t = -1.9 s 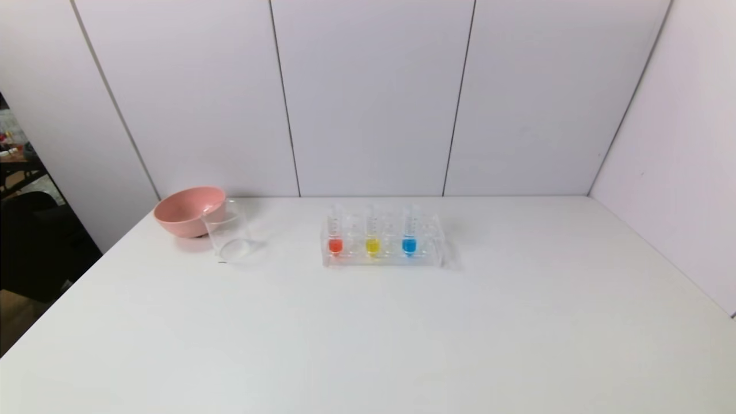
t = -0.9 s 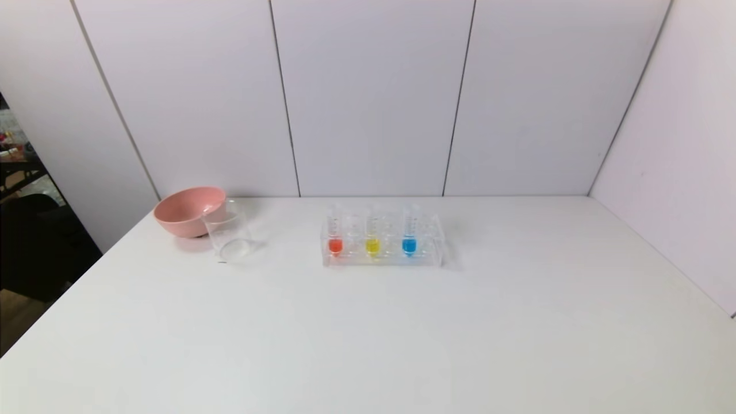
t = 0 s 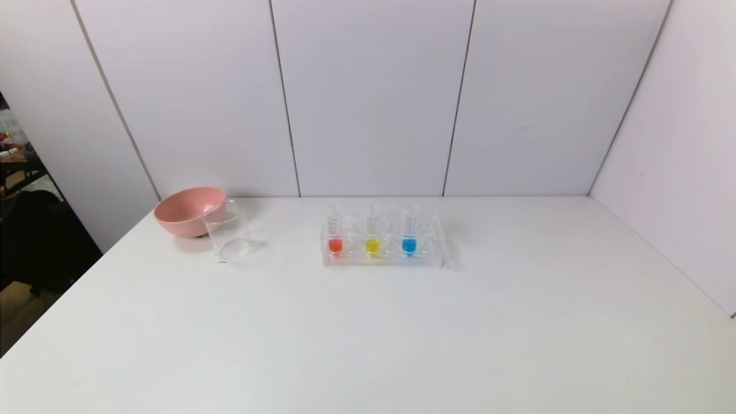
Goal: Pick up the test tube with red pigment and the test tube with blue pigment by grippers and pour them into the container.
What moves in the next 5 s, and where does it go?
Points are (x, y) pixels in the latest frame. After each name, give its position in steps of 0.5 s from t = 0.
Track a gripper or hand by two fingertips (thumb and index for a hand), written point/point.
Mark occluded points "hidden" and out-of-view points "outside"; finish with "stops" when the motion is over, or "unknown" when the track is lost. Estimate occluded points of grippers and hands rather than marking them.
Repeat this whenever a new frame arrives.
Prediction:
human hand: outside outside (55, 190)/(62, 206) outside outside (38, 184)/(46, 193) outside outside outside outside outside
robot's left gripper: outside outside outside/(71, 204) (132, 136)/(185, 153) (204, 150)/(246, 165) (257, 166)/(291, 183) (288, 187)/(310, 210) (300, 190)/(320, 214) (315, 198)/(335, 225) (325, 203)/(344, 229) (329, 204)/(347, 229)

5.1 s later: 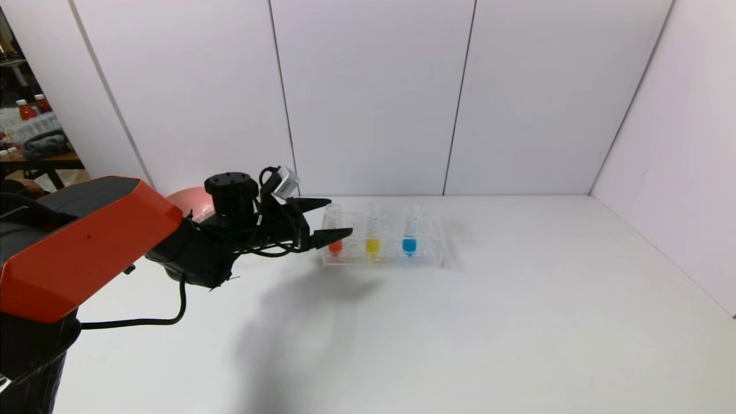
test tube with red liquid: (335, 232) (335, 232) (335, 232) (335, 232) (334, 226) (327, 204) (315, 186) (290, 173) (252, 163) (215, 152) (177, 148)
robot's left gripper: (329, 204)/(348, 229) (332, 204)/(350, 228) (334, 208)/(349, 227) (339, 214)/(344, 220) (338, 209)/(343, 214) (332, 189)/(336, 194) (325, 169)/(330, 174) (299, 154)/(306, 158) (263, 139)/(273, 141) (220, 132)/(232, 133) (173, 131)/(185, 131)

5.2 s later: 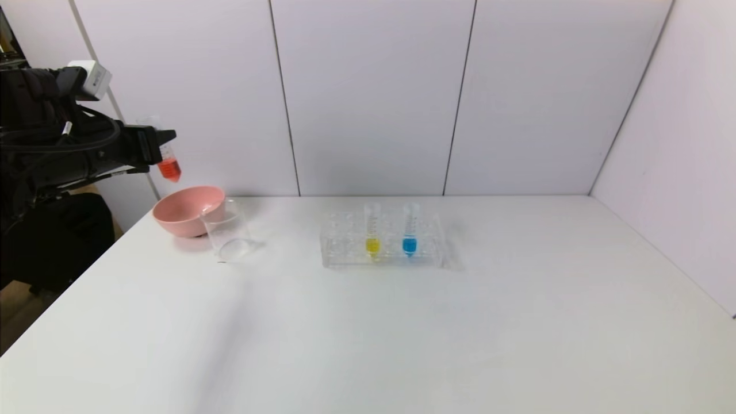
test tube with red liquid: (161, 148) (148, 153) (142, 156) (135, 160) (133, 166) (135, 168) (138, 169) (143, 173) (152, 180) (157, 188) (157, 194)
robot's left gripper: (159, 132)/(172, 133) (146, 138)/(159, 138) (139, 139)/(151, 139) (136, 148)/(148, 147) (129, 152)/(141, 152) (135, 154)/(147, 154) (139, 152)/(150, 154) (146, 158)/(155, 163) (161, 168)/(167, 175) (167, 174)/(172, 183) (169, 186)/(171, 197)

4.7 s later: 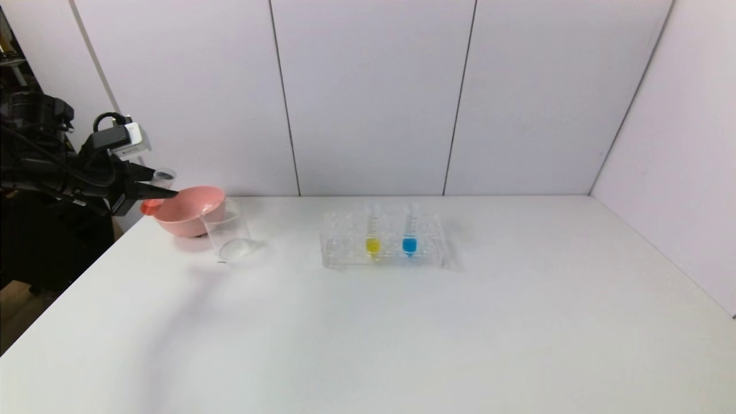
test tube with red liquid: (158, 191) (156, 195) (161, 192) (161, 199) (165, 203) (169, 206) (173, 206) (174, 204) stops
robot's left gripper: (169, 180)/(172, 190) (171, 187)/(172, 198) (174, 184)/(175, 195) (174, 191)/(175, 202) (176, 197)/(176, 208) (185, 201)/(184, 211) (188, 202)/(187, 212) (189, 201)/(188, 211) (188, 198)/(187, 209) stops

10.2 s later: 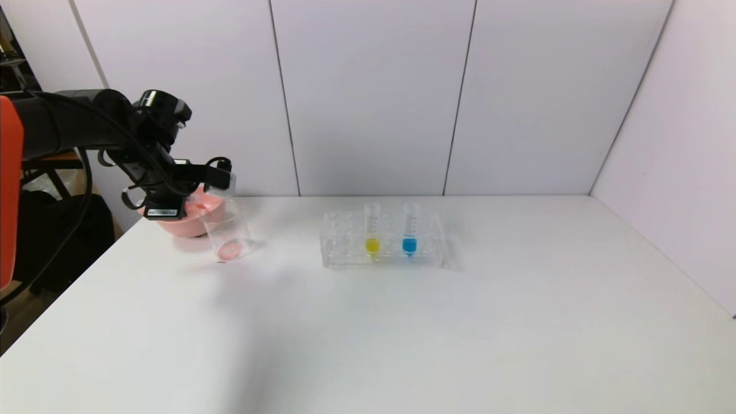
test tube with red liquid: (185, 202) (186, 201) (187, 201) (187, 200) (189, 199) (190, 199) (190, 199) (190, 200) (188, 198) (185, 189) (174, 177)
robot's left gripper: (186, 201)/(184, 211) (186, 201)/(185, 211) (186, 200)/(184, 211) (186, 199)/(184, 210) (187, 197)/(185, 208) (188, 197)/(186, 208) (188, 197)/(186, 208) (189, 198)/(187, 209) (188, 198)/(187, 209) (192, 190)/(191, 201) (188, 167)/(190, 178)

